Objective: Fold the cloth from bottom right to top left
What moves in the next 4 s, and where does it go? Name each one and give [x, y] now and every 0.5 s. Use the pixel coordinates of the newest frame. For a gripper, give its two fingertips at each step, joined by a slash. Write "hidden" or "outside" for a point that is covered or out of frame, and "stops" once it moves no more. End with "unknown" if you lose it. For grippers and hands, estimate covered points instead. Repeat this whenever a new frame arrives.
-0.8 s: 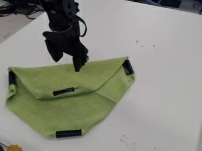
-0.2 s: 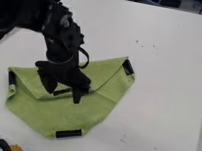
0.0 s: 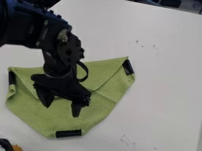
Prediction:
green cloth with black tape: [67, 94] [67, 94] [67, 94] [65, 94] [69, 92] [72, 90] [75, 84] [76, 81] [75, 80]
black robot gripper: [47, 107]/[75, 117] [56, 127]/[83, 135] [58, 134]/[83, 138] [61, 132]/[74, 133] [69, 122]/[76, 121] [78, 94]/[84, 94] [78, 77]/[83, 77] [74, 72]/[82, 72] [69, 65]/[85, 67]

